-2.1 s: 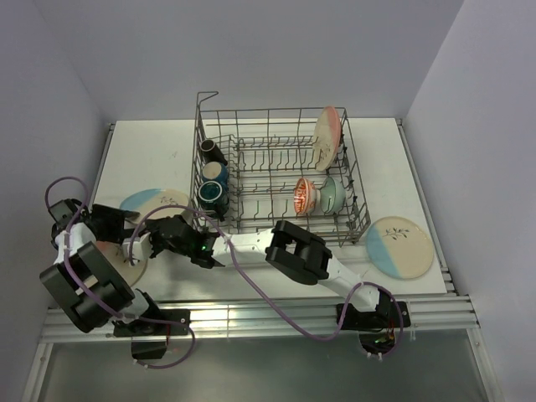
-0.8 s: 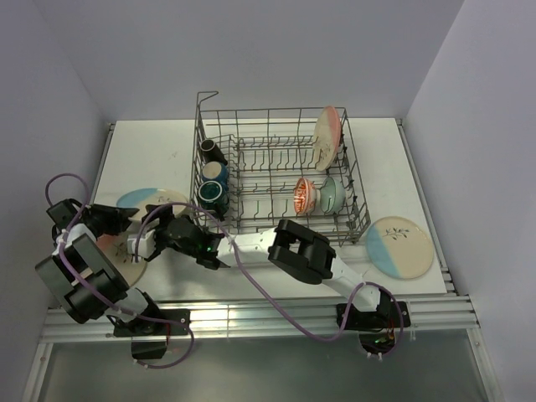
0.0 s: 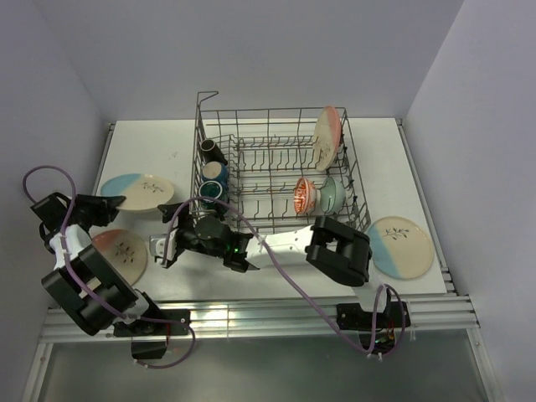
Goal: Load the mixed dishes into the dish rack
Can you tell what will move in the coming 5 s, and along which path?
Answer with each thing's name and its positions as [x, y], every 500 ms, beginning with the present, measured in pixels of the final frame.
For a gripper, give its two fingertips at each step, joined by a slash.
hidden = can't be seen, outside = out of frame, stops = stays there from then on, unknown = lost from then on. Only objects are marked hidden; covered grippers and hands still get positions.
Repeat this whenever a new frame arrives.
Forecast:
blue and cream plate: [137, 193] [131, 181] [129, 171] [129, 141] [149, 121] [204, 131] [238, 135] [261, 133] [295, 126] [318, 121] [317, 126]
robot's left gripper: [123, 201]/[123, 197] [117, 189]/[117, 185] [116, 183]/[116, 180] [119, 148]/[118, 145] [139, 127]/[138, 125] [194, 134]/[194, 133] [209, 139]/[209, 139] [201, 131]/[207, 124] [140, 143]/[162, 132] [135, 182]/[158, 167] [133, 189]/[156, 173]
robot's right gripper: [158, 236]/[159, 206] [160, 260]/[153, 227] [176, 274]/[159, 247] [188, 234]/[172, 203] [215, 142]/[226, 129] [238, 123]/[250, 123] [247, 132]/[248, 132] [271, 126]/[272, 126] [304, 116]/[307, 116] [324, 115]/[328, 115] [323, 120]/[327, 120]

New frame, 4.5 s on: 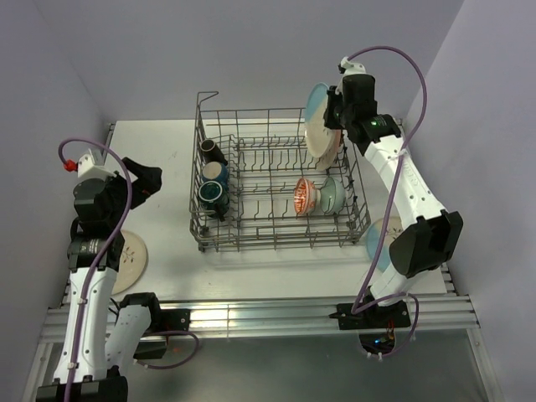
blue and cream plate: [319, 121] [317, 126] [313, 131] [308, 137] stops
pink and cream plate: [117, 260] [117, 260] [117, 260] [117, 260] [118, 260] [119, 260] [120, 260] [132, 219] [139, 200] stops
robot's left gripper: [135, 184]/[158, 169] [133, 189]/[156, 173] [133, 191]/[156, 175] [131, 200]/[153, 181] [131, 233]/[144, 213] [139, 251]/[148, 238] [141, 241]/[142, 241] [152, 197]/[152, 197] [160, 180]/[164, 175] [124, 174]/[138, 153] [123, 231]/[129, 208]
robot's right gripper: [326, 115]/[330, 115] [321, 120]/[325, 120] [313, 128]/[317, 128] [301, 125]/[317, 124] [293, 120]/[320, 106] [281, 159]/[296, 136] [280, 164]/[294, 140] [281, 166]/[294, 142] [282, 165]/[296, 140] [277, 173]/[286, 146] [265, 193]/[263, 163]

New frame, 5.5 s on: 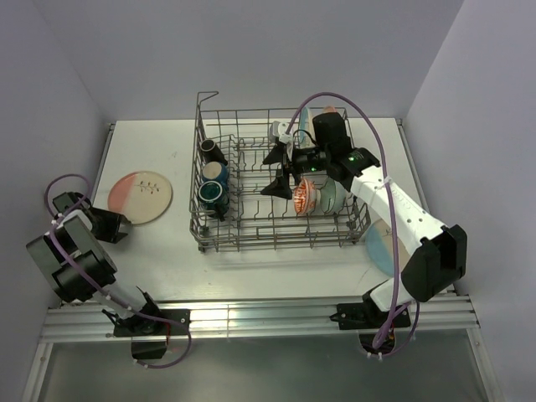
pink and cream plate: [140, 198] [143, 194] [145, 195] [145, 203] [145, 212] [144, 216] [150, 219] [153, 219] stops
robot's left gripper: [125, 234]/[129, 222] [128, 222]/[128, 218] [130, 217]/[130, 217] [133, 230]/[133, 230] [130, 233]/[130, 233] [128, 234]/[128, 234] [131, 236]/[131, 236] [134, 237]/[134, 237] [136, 238]/[136, 238] [138, 244]/[140, 230] [138, 237]/[139, 223]
robot's right gripper: [261, 192]/[263, 164] [261, 193]/[263, 165] [258, 213]/[246, 179] [198, 227]/[182, 192] [150, 244]/[142, 212] [154, 248]/[147, 219] [157, 253]/[151, 227] [156, 249]/[152, 227] [156, 237]/[155, 235] stops

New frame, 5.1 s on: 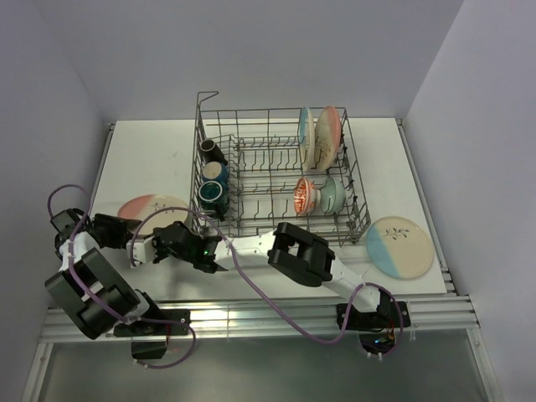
pink and cream plate: [154, 215] [149, 212] [134, 200] [126, 180] [126, 163] [131, 138] [148, 124] [183, 127] [215, 144] [224, 151] [231, 150]
robot's left gripper: [138, 232]/[139, 222] [138, 222]/[138, 218] [122, 210]/[122, 206] [115, 191]/[114, 187] [116, 177]/[115, 174] [119, 155]/[119, 152] [133, 138]/[132, 136] [163, 137]/[163, 136] [197, 145]/[197, 144] [204, 145]/[204, 145] [207, 142]/[208, 140]
robot's right gripper: [154, 235]/[154, 231] [154, 237]/[154, 224] [148, 239]/[150, 209] [153, 235]/[157, 207] [151, 227]/[159, 201] [156, 201]/[176, 173] [166, 128]/[194, 97] [226, 122]/[241, 111] [238, 136]/[245, 133] [241, 141]/[243, 141] [244, 146]/[245, 146]

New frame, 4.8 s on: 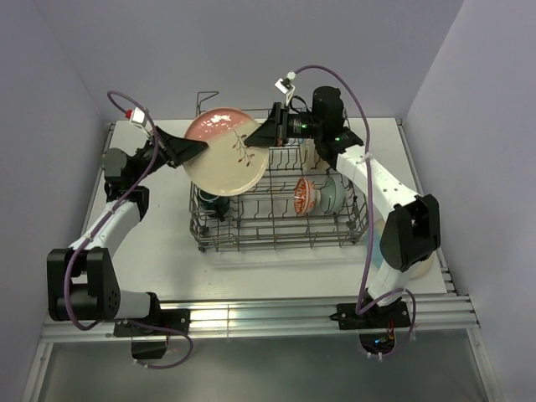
pink and cream plate: [226, 152] [240, 147] [261, 132] [281, 121] [283, 126] [290, 123] [291, 124] [288, 135] [286, 140] stops
robot's left gripper: [207, 145]/[207, 144] [195, 137]/[200, 133] [151, 139]/[168, 133] [139, 168]/[160, 159] [135, 183]/[157, 172] [134, 186]/[156, 175] [135, 189]/[157, 177] [135, 190]/[157, 178] [135, 191]/[157, 179] [138, 190]/[160, 179] [153, 188]/[174, 182]
robot's right gripper: [244, 142]/[245, 142] [254, 135]/[255, 135] [274, 114]/[276, 113] [293, 111]/[297, 110] [290, 116]/[294, 116] [296, 114]/[300, 114] [296, 115]/[300, 115] [291, 123]/[295, 123] [282, 132]/[290, 131] [276, 119]/[303, 114] [311, 139]/[336, 121]

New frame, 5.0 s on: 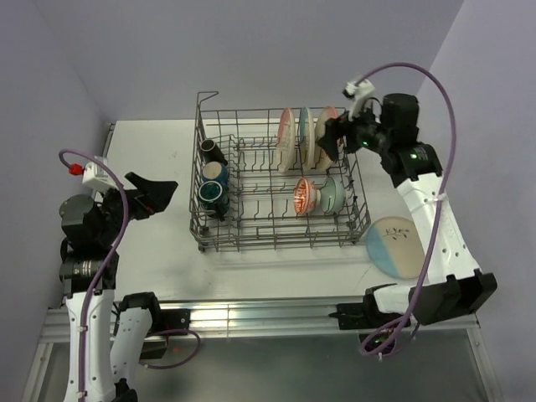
blue and cream plate: [399, 247] [399, 247] [399, 247] [399, 247] [399, 245] [408, 239] [407, 240] stops
robot's left gripper: [154, 189]/[175, 182] [157, 193]/[178, 190] [162, 207]/[182, 208] [171, 214]/[188, 216] [177, 214]/[190, 211] [178, 207]/[188, 202] [184, 203]/[190, 197] [234, 212]/[244, 201] [281, 258]/[295, 245] [305, 266]/[321, 254] [338, 256]/[352, 245]
robot's right gripper: [318, 141]/[343, 124] [381, 180]/[406, 171] [408, 238]/[424, 234] [400, 278]/[406, 263] [397, 289]/[399, 277] [405, 275]/[405, 275] [402, 272]/[402, 272] stops

